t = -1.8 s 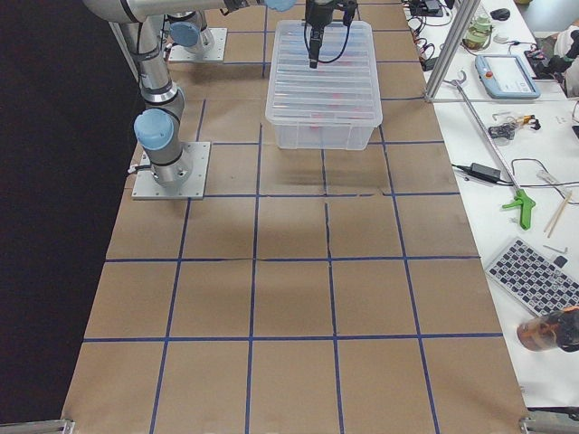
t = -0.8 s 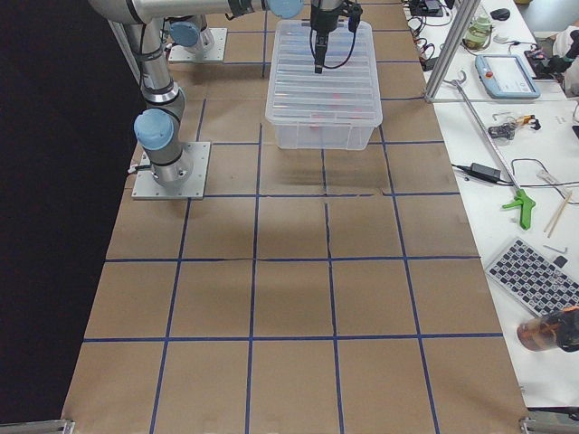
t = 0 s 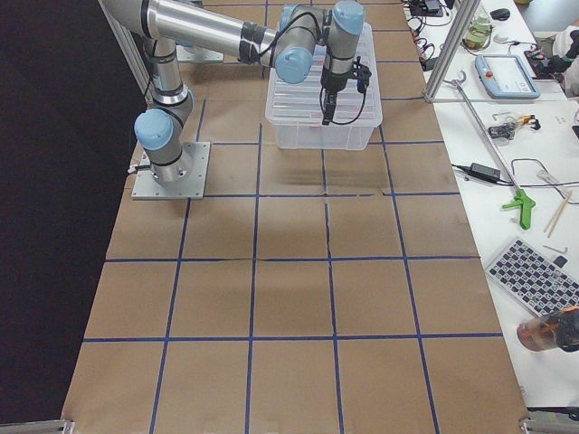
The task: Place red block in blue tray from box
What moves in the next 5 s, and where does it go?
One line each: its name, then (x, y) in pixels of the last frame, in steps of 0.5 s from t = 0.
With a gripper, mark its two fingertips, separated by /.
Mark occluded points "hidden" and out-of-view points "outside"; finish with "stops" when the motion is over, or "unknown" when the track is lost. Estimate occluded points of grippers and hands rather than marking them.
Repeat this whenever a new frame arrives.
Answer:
clear plastic box lid: (324, 71) (324, 71) (324, 73) (324, 76) (324, 80) (324, 87) (324, 95) (324, 103) (324, 109) (323, 115) (323, 119)
robot's right gripper: (327, 104)/(325, 123) (320, 117)/(318, 136) (319, 120)/(318, 139) (318, 125)/(319, 144) (318, 134)/(320, 154) (317, 143)/(320, 163) (316, 152)/(319, 173) (316, 161)/(319, 182) (314, 171)/(318, 192) (311, 179)/(313, 202) (310, 180)/(312, 203)

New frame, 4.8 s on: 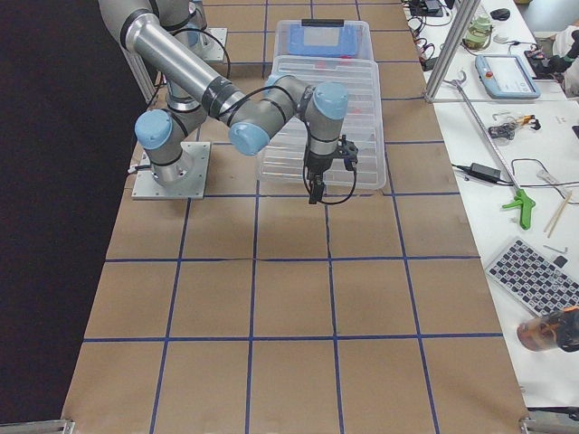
robot's left gripper: outside outside (322, 2)/(300, 3) (331, 28)/(310, 28) (331, 49)/(311, 49) (330, 61)/(311, 61) (329, 65)/(311, 65) (325, 65)/(317, 65) (327, 47)/(319, 47) (325, 19)/(317, 19) (327, 3)/(319, 4)
robot's right gripper: (310, 180)/(312, 203) (310, 179)/(312, 201) (316, 152)/(316, 174) (320, 100)/(318, 119) (318, 63)/(314, 80) (312, 43)/(308, 60) (312, 43)/(309, 61) (312, 45)/(309, 63) (313, 46)/(310, 64) (313, 45)/(310, 63) (315, 50)/(313, 68)

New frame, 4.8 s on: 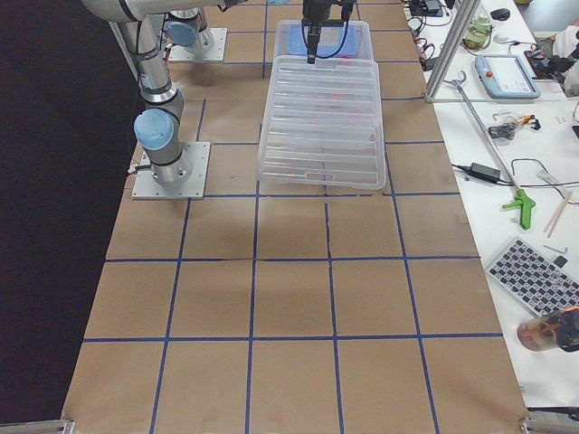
clear plastic box lid: (323, 119) (323, 119) (323, 119) (323, 119) (323, 119) (323, 119) (323, 119) (324, 118) (324, 114) (325, 109) (326, 104)
robot's left gripper: (326, 8)/(318, 9) outside outside (326, 20)/(320, 20) (325, 33)/(319, 33) (330, 31)/(315, 30) (328, 11)/(310, 10) outside outside outside outside
robot's right gripper: (314, 46)/(311, 64) (320, 70)/(319, 90) (318, 113)/(316, 134) (311, 157)/(306, 180) (303, 186)/(295, 209) (298, 197)/(288, 220) (295, 194)/(286, 217) (297, 188)/(287, 212) (300, 181)/(292, 204) (302, 176)/(295, 199) (304, 171)/(298, 194)

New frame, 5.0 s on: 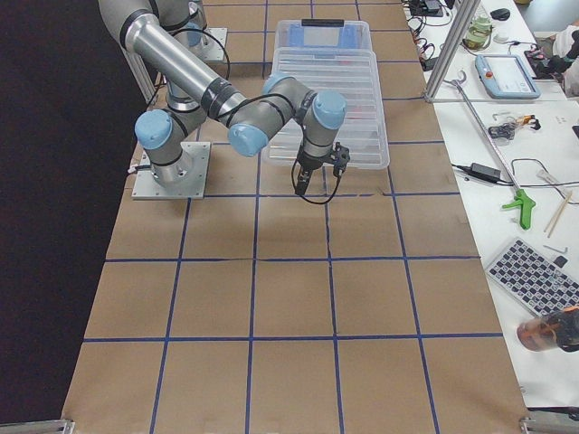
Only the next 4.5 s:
clear plastic box lid: (326, 104) (326, 98) (326, 92) (326, 85) (327, 79) (326, 75) (326, 72) stops
robot's right gripper: (304, 171)/(298, 194) (306, 162)/(301, 185) (307, 154)/(303, 177) (308, 145)/(305, 167) (309, 137)/(307, 159) (308, 129)/(306, 152) (308, 123)/(306, 145) (314, 118)/(313, 140) (322, 84)/(321, 105) (318, 52)/(317, 71)

